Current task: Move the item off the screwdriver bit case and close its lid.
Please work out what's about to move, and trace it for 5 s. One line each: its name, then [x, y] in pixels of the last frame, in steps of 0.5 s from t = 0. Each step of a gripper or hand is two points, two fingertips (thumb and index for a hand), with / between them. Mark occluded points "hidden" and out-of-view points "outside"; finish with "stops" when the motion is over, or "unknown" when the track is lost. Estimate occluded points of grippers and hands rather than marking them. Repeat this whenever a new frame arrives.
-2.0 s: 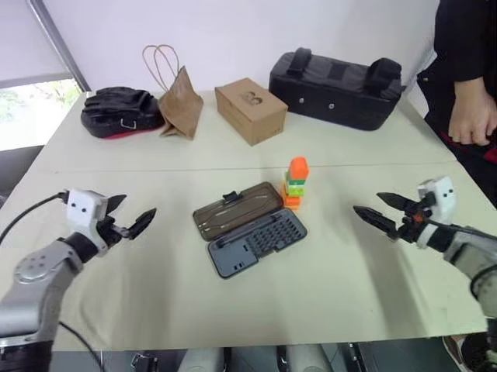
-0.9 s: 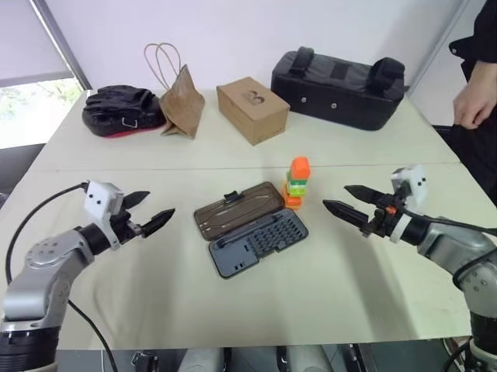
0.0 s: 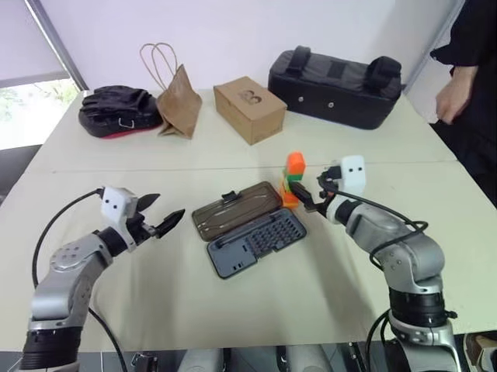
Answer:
orange and green toy block tower: [293, 180] [291, 181] [294, 181] [308, 172] [354, 171] [400, 169] [438, 168] [441, 168] [441, 168] [444, 169] [451, 171]
left gripper: [161, 194]/[186, 209] [160, 198]/[185, 212] [158, 199]/[185, 212] [174, 196]/[197, 215] [197, 191]/[219, 212] [220, 185]/[240, 209] [238, 181]/[256, 207] [237, 182]/[255, 207] [220, 180]/[239, 201] [190, 179]/[210, 199] [208, 192]/[216, 209]
right gripper: [312, 175]/[289, 182] [306, 179]/[280, 188] [298, 172]/[278, 180] [311, 164]/[294, 172] [354, 163]/[336, 170] [398, 162]/[378, 168] [435, 162]/[409, 169] [448, 165]/[422, 169] [427, 202]/[395, 207] [339, 188]/[320, 213] [313, 181]/[295, 208]
human hand: [438, 116]/[444, 122] [466, 139]/[474, 147] [491, 163]/[495, 169] outside outside outside outside outside outside outside outside

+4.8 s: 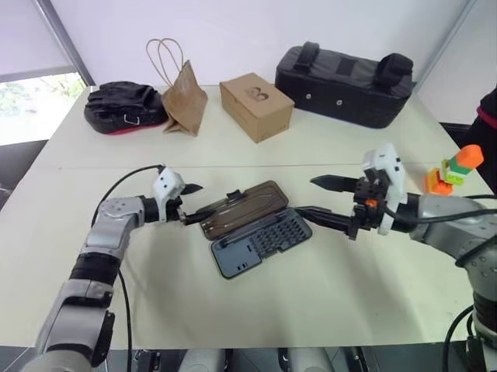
orange and green toy block tower: [452, 171] [450, 171] [453, 174] [458, 177] [457, 176] [447, 171] [442, 169] [442, 169] [437, 167] stops
dark screwdriver bit case: [253, 229] [249, 233] [256, 230] [266, 227] [267, 227] [262, 227] [259, 226] [259, 226] [259, 226] [256, 225] [258, 214]
large flat brown paper package: hidden hidden hidden hidden hidden hidden [485, 157] [484, 156] [477, 149] [464, 126] [462, 120]
left gripper: [203, 187]/[217, 210] [214, 199]/[216, 208] [232, 195]/[228, 199] [244, 192]/[239, 197] [244, 173]/[248, 194] [235, 188]/[240, 211] [229, 236]/[227, 245] [230, 255]/[225, 259] [234, 251]/[228, 255] [232, 248]/[228, 252] [243, 227]/[239, 231]
right gripper: [310, 181]/[293, 209] [317, 182]/[298, 207] [323, 197]/[307, 227] [327, 209]/[313, 241] [328, 208]/[314, 239] [322, 188]/[308, 217] [306, 174]/[292, 198] [296, 174]/[283, 195] [281, 186]/[278, 195] [280, 189]/[280, 195] [289, 180]/[290, 183]
human hand: outside outside outside outside outside outside [486, 121]/[492, 129] [477, 114]/[482, 123] [486, 101]/[491, 109] [461, 76]/[466, 92] [465, 66]/[469, 80]

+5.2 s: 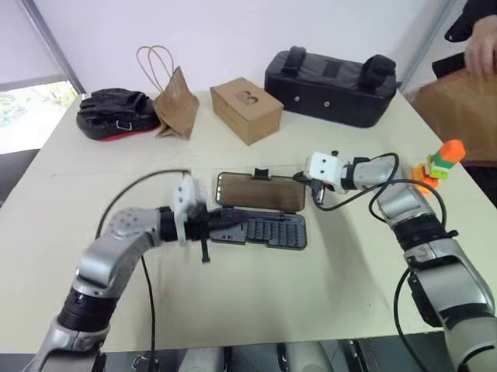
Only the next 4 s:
orange and green toy block tower: [437, 167] [437, 167] [437, 167] [444, 169] [444, 169] [448, 170] [451, 170] [447, 171] [447, 173]
dark screwdriver bit case: [259, 210] [259, 210] [260, 212] [262, 216] [264, 236] [267, 236] [268, 236] stops
large flat brown paper package: [461, 118] [463, 110] [466, 120] [469, 90] [464, 115] [462, 99] [464, 96] [466, 109] [468, 118]
left gripper: [248, 219]/[243, 222] [198, 164]/[195, 168] [231, 191]/[228, 194] [228, 185]/[226, 188] [236, 221]/[233, 224] [244, 167]/[241, 170] [273, 202]/[270, 204] [267, 212]/[263, 215] [269, 218]/[266, 221]
right gripper: [293, 176]/[294, 179] [292, 175]/[294, 178] [290, 169]/[289, 178] [312, 142]/[300, 177] [335, 151]/[318, 173] [283, 244]/[284, 252] [262, 257]/[265, 263] [259, 259]/[261, 265] [259, 260]/[261, 266]
human hand: [466, 62]/[470, 75] [458, 46]/[467, 62] [461, 62]/[463, 76] [452, 30]/[460, 40] [447, 49]/[457, 61] [458, 57]/[468, 74] [456, 48]/[470, 63] [455, 58]/[464, 73] [456, 63]/[462, 80]

